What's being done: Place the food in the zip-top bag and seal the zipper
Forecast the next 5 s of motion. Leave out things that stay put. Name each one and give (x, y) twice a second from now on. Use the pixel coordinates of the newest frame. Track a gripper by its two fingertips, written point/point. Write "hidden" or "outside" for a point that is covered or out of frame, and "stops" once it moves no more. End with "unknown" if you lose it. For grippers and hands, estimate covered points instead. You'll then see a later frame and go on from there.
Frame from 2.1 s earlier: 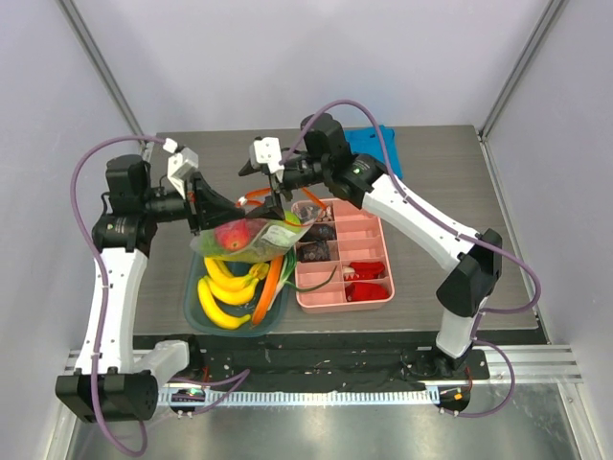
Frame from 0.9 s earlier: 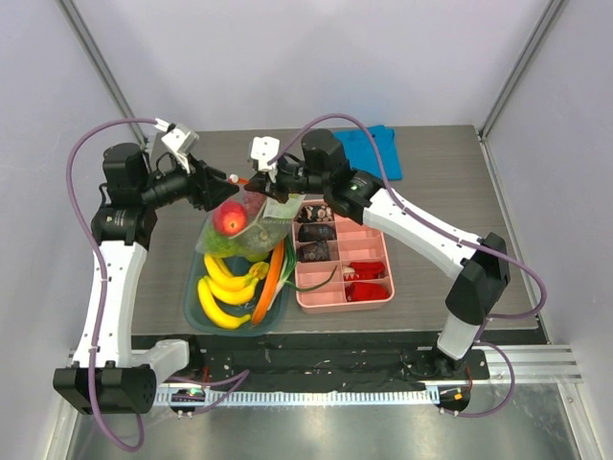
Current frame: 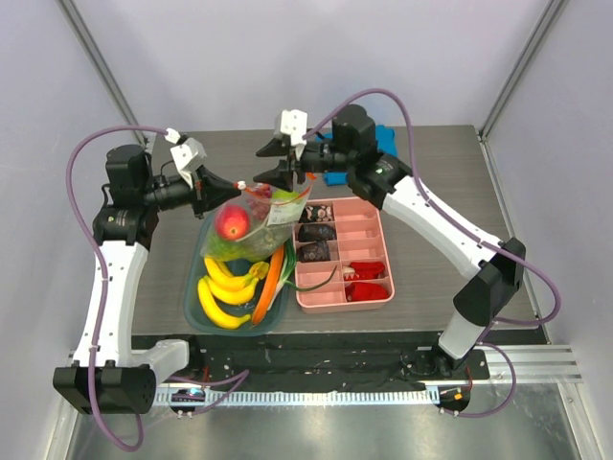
robot's left gripper: (241, 190)/(241, 190) (241, 190)/(241, 190) (241, 190)/(241, 190) (241, 189)/(241, 189) (240, 184)/(240, 184) (239, 174)/(239, 174) (233, 169)/(244, 190) (242, 180)/(248, 195) (246, 191)/(246, 191) (246, 195)/(246, 195) (237, 183)/(242, 197)
robot's right gripper: (253, 180)/(255, 157) (250, 190)/(248, 168) (243, 192)/(241, 178) (239, 188)/(239, 187) (242, 182)/(242, 181) (260, 191)/(260, 190) (258, 185)/(258, 185) (249, 189)/(249, 188) (252, 206)/(250, 178) (255, 203)/(254, 174) (254, 192)/(254, 192)

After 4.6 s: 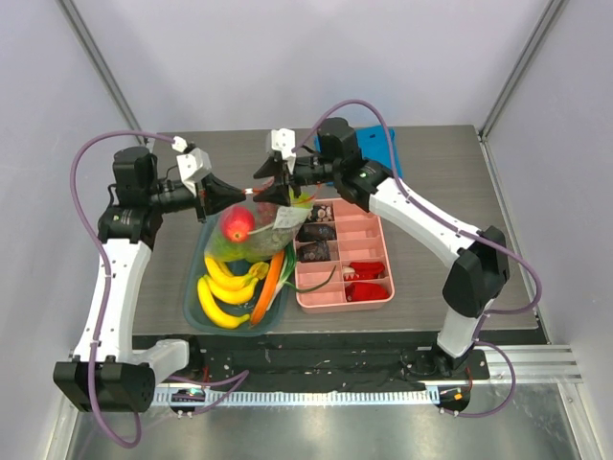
robot's left gripper: (246, 196)/(246, 196) (236, 180)/(243, 198) (245, 185)/(248, 192) (241, 193)/(242, 196) (251, 192)/(252, 195) (254, 193)/(255, 196) (249, 183)/(254, 193) (223, 186)/(236, 210) (240, 190)/(245, 202) (246, 190)/(249, 198) (250, 198)/(250, 199)
robot's right gripper: (254, 198)/(254, 178) (253, 192)/(253, 192) (248, 194)/(248, 194) (247, 197)/(247, 197) (252, 195)/(252, 195) (252, 194)/(252, 194) (250, 197)/(250, 197) (249, 198)/(249, 198) (247, 200)/(247, 200) (248, 201)/(248, 201) (251, 215)/(249, 184)

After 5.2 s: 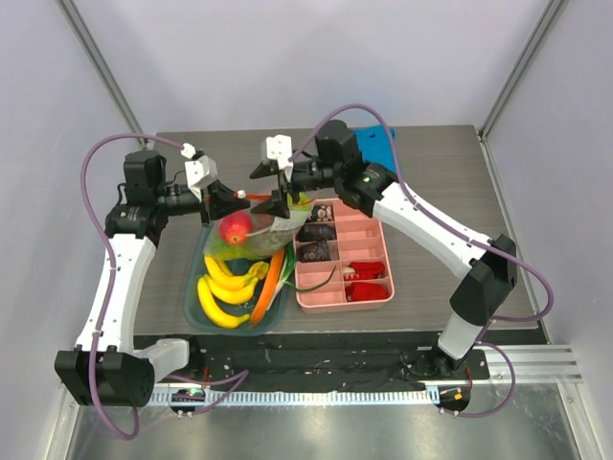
clear zip-top bag of produce: (257, 225) (260, 223) (260, 223) (259, 222) (258, 221) (257, 220) (253, 220) (247, 212) (242, 202) (241, 196) (237, 192)
robot's left gripper: (251, 203)/(251, 203) (251, 207)/(251, 207) (251, 206)/(251, 206) (250, 200)/(250, 200) (250, 194)/(250, 194) (251, 192)/(251, 192) (250, 189)/(250, 189) (240, 178)/(240, 178) (231, 164)/(231, 164) (226, 157)/(226, 157) (224, 154)/(224, 154)
robot's right gripper: (252, 209)/(251, 177) (248, 196)/(245, 172) (241, 203)/(239, 188) (240, 195)/(240, 194) (245, 189)/(245, 188) (250, 188)/(250, 187) (266, 186)/(266, 186) (278, 182)/(278, 181) (298, 174)/(298, 173) (313, 175)/(313, 174) (297, 175)/(300, 144)

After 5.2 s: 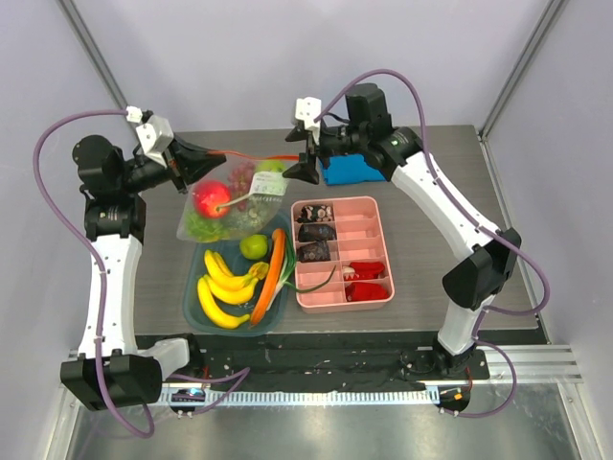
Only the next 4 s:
clear zip-top bag of produce: (236, 195) (238, 198) (275, 179) (367, 150) (427, 164) (436, 173) (449, 182) (452, 218) (452, 220)
robot's left gripper: (225, 156)/(225, 156) (234, 161)/(234, 161) (227, 144)/(236, 161) (222, 132)/(240, 155) (222, 137)/(240, 153) (228, 140)/(244, 155) (229, 149)/(246, 162) (228, 164)/(246, 172) (209, 188)/(235, 184)
robot's right gripper: (284, 173)/(287, 140) (258, 171)/(258, 162) (271, 150)/(271, 150) (369, 110)/(369, 110) (449, 116)/(449, 116) (460, 134)/(460, 134) (478, 182)/(478, 182) (469, 230)/(471, 261) (447, 177)/(470, 200)

